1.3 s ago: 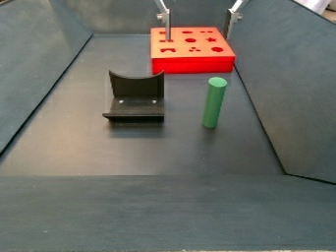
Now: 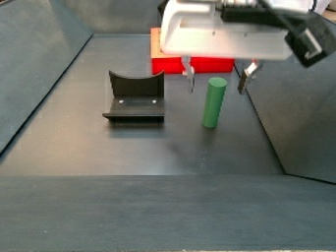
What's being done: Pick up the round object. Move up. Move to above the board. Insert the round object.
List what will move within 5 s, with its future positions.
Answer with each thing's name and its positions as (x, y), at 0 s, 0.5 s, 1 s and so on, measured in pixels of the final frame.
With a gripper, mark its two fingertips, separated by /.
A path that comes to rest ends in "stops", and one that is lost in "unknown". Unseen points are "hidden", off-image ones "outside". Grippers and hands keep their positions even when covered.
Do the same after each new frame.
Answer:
green cylinder: (214, 103) (216, 101) (218, 100) (219, 99) (220, 89) (226, 71) (242, 46) (244, 20) (234, 6) hidden hidden
gripper: (194, 90)/(237, 92) (209, 96)/(235, 96) (213, 94)/(231, 94) (211, 93)/(230, 93) (210, 85)/(229, 86) (217, 64)/(238, 65) (232, 38)/(256, 38) (241, 3)/(267, 4) outside outside outside

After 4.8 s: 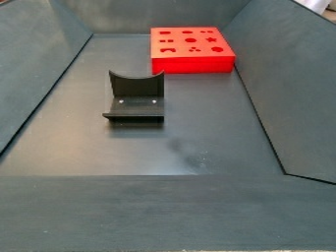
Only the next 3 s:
green cylinder: hidden hidden hidden hidden (190, 4) (189, 11) (191, 20)
gripper: outside outside outside outside outside (182, 6)/(195, 5) (183, 14)/(196, 13)

